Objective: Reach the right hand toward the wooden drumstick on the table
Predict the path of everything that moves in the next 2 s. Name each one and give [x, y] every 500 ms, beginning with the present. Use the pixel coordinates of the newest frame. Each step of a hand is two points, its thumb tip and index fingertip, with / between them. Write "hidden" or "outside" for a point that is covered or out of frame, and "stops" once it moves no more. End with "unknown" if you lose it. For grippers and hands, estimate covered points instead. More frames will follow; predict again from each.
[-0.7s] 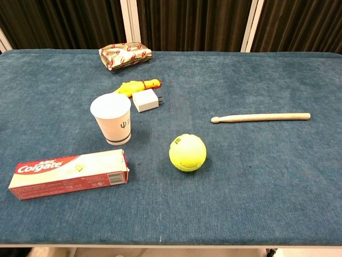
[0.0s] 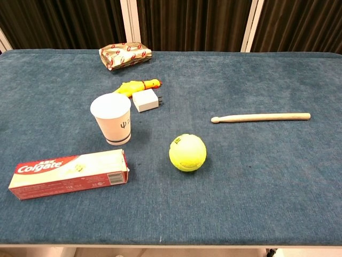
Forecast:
black and silver five-fingered robot hand: outside outside [329, 112]/[313, 92] [281, 117]/[276, 107] [271, 122]/[270, 114]

